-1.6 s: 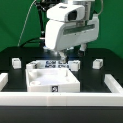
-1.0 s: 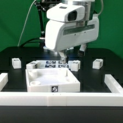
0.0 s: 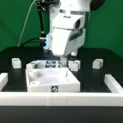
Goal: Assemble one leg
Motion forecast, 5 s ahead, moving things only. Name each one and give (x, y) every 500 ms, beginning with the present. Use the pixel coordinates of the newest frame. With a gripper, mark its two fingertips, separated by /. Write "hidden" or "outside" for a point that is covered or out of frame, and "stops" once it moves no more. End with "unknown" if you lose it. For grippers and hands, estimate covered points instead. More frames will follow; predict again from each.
white square tabletop: (52, 80) (52, 80) (52, 80) (52, 80) (52, 80) (52, 80) (53, 82) (56, 82) (72, 83) (85, 85) (88, 85)
gripper: (65, 66)/(72, 61) (59, 69)/(59, 64) (59, 70)/(57, 65) (55, 71)/(51, 66) (52, 78)/(49, 71) (51, 77)/(50, 73) (51, 75)/(50, 75) (53, 75)/(53, 75) (74, 76)/(74, 76) (84, 79)/(83, 78) (85, 79)/(85, 78)

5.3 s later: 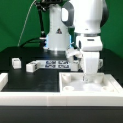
gripper: (86, 81)/(84, 76) (87, 82)/(83, 75) (89, 69)/(86, 64) (89, 62)/(87, 58) (83, 61)/(91, 58) (83, 62)/(98, 60) (82, 61)/(99, 61) (84, 61)/(100, 61) (85, 62)/(100, 62) (86, 62)/(101, 62) (86, 60)/(101, 61)

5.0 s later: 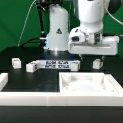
white table leg with tags: (98, 64) (98, 64) (98, 64) (98, 64) (98, 60) (99, 56) (99, 52) (98, 54) (96, 54) (96, 53) (97, 53)
gripper: (86, 60)/(101, 61) (86, 59)/(101, 60) (91, 61)/(106, 62) (94, 63)/(104, 64) (96, 63)/(102, 64) (96, 63)/(102, 63) (96, 50)/(103, 50) (98, 53)/(105, 53) (93, 51)/(100, 51) (94, 51)/(102, 50) (92, 48)/(100, 47)

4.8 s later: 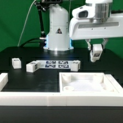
white table leg with tags: (96, 53) (98, 53) (100, 54) (102, 55) (103, 56) (106, 57) (106, 62) (109, 67) (109, 73) (109, 77) (108, 79)
gripper: (93, 49)/(100, 49) (94, 48)/(102, 47) (98, 49)/(106, 48) (98, 50)/(106, 49) (98, 50)/(107, 49) (102, 53)/(111, 52) (100, 55)/(110, 55) (105, 62)/(114, 61) (103, 66)/(112, 65) (104, 70)/(113, 69) (103, 72)/(112, 71)

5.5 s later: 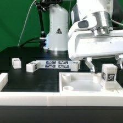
gripper: (98, 73)/(117, 71) (97, 73)/(117, 71) (101, 72)/(121, 68) (100, 72)/(121, 67) (99, 75)/(121, 70) (105, 73)/(115, 71) (104, 73)/(115, 72) (102, 73)/(112, 74) (103, 72)/(110, 74) (101, 70)/(112, 74) (98, 71)/(120, 74)

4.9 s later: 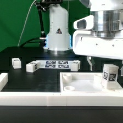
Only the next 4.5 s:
gripper: (97, 71)/(119, 74) (98, 72)/(122, 73) (98, 73)/(118, 71) (103, 72)/(113, 72) (104, 72)/(115, 73) (105, 72)/(113, 75) (108, 72)/(113, 75) (104, 71)/(120, 76) (101, 72)/outside (100, 74)/outside

